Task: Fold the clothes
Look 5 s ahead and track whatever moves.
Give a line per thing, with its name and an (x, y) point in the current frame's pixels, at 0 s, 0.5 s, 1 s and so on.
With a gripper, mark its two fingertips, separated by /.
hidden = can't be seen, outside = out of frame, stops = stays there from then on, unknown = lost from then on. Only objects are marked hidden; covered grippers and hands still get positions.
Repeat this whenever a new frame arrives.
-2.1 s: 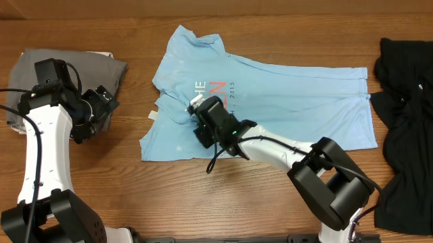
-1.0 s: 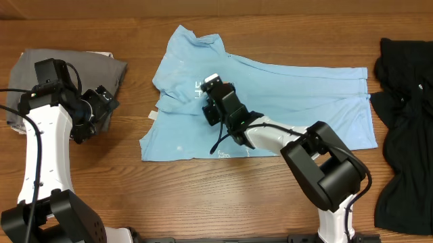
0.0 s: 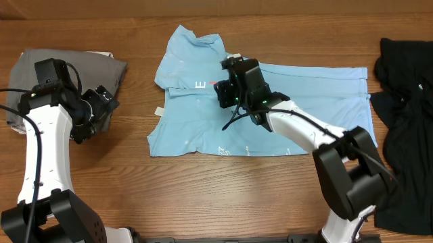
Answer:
light blue T-shirt: (250, 105) (250, 105) (250, 105) (250, 105) (248, 106) (244, 108) stops
robot's left gripper: (91, 130)/(115, 105) (91, 130)/(115, 105) (102, 115)/(120, 95) (174, 131)/(174, 131) (166, 140)/(166, 140) (154, 159)/(154, 159) (143, 128)/(145, 128) (132, 38)/(145, 33) (161, 38)/(177, 36) (166, 43)/(183, 42) (165, 50)/(186, 49)
robot's right gripper: (215, 88)/(221, 86) (232, 103)/(232, 103) (325, 73)/(352, 91) (341, 75)/(366, 96) stops

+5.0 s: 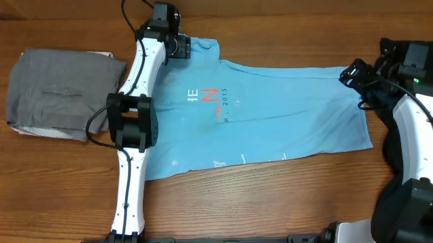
robot's left gripper: (165, 50)/(186, 49) (162, 46)/(186, 46) (160, 55)/(188, 54) (161, 40)/(184, 42) (161, 41)/(184, 43) (170, 47)/(177, 47) (169, 48)/(177, 48) (167, 47)/(178, 48) (166, 48)/(178, 48) (166, 48)/(178, 48) (170, 48)/(175, 48)
robot's right gripper: (341, 75)/(366, 96) (341, 75)/(366, 96) (341, 75)/(366, 96) (341, 75)/(366, 96) (341, 75)/(366, 96) (345, 63)/(371, 83) (350, 61)/(369, 74) (356, 70)/(367, 79) (354, 63)/(365, 71) (351, 69)/(360, 76) (355, 73)/(356, 74)

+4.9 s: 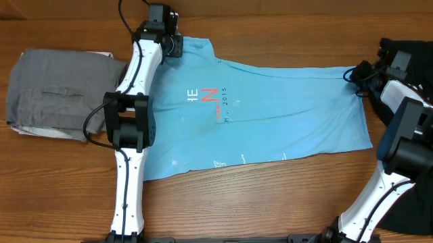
light blue T-shirt: (242, 110) (242, 110) (242, 111) (242, 115) (244, 124) (244, 133) (242, 136) stops
robot's left gripper: (167, 48)/(176, 48) (163, 46)/(163, 46) (172, 50)/(172, 50) (173, 60)/(173, 60) (176, 80)/(176, 80) (166, 129)/(166, 129) (143, 135)/(143, 135) (159, 140)/(159, 140) (162, 156)/(162, 156) (157, 159)/(164, 159) (169, 121)/(169, 121)
robot's right gripper: (354, 72)/(356, 74) (358, 69)/(358, 69) (350, 77)/(350, 77) (360, 86)/(360, 86) (363, 97)/(363, 97) (363, 108)/(363, 108) (360, 105)/(360, 105) (364, 116)/(364, 116) (370, 122)/(370, 122) (360, 116)/(383, 133) (362, 102)/(362, 102)

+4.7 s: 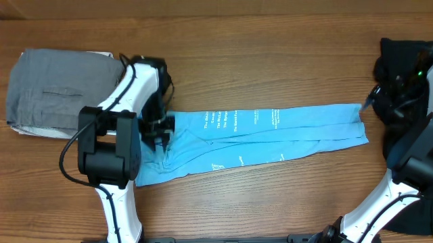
light blue T-shirt: (242, 139) (243, 139) (242, 133) (236, 108) (234, 105) (235, 105) (237, 107) stops
robot's left gripper: (156, 149)/(165, 148) (175, 130)/(175, 130) (172, 144)/(172, 144) (165, 96)/(165, 96) (162, 62)/(162, 62) (185, 62)/(185, 62) (185, 75)/(185, 75) (182, 67)/(185, 66) (187, 67)/(189, 67) (187, 73)/(189, 73) (185, 74)/(189, 73)
robot's right gripper: (364, 105)/(387, 122) (344, 106)/(345, 106) (331, 122)/(331, 122) (324, 99)/(324, 99) (318, 90)/(328, 96) (330, 90)/(339, 96) (337, 117)/(348, 125) (338, 116)/(352, 126) (315, 102)/(325, 108) (286, 110)/(293, 114) (253, 118)/(260, 121)

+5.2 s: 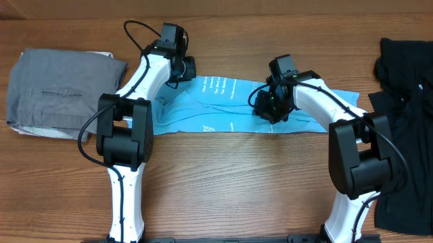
robot's right gripper: (254, 113)/(261, 116) (256, 110)/(267, 114) (258, 111)/(267, 114) (262, 111)/(264, 112) (256, 107)/(267, 111) (260, 107)/(266, 109) (263, 107)/(263, 108) (254, 104)/(265, 107) (259, 105)/(264, 106) (260, 105)/(264, 106) (257, 105)/(266, 106)

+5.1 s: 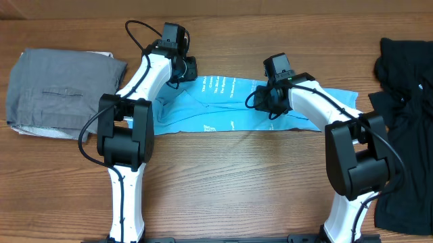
robot's right gripper: (256, 105)/(265, 107) (252, 107)/(266, 108) (250, 105)/(265, 105) (238, 115)/(251, 107) (241, 112)/(251, 106) (239, 109)/(248, 103) (239, 110)/(248, 104) (239, 112)/(248, 105) (238, 114)/(249, 106) (243, 114)/(248, 111) (247, 114)/(247, 114)

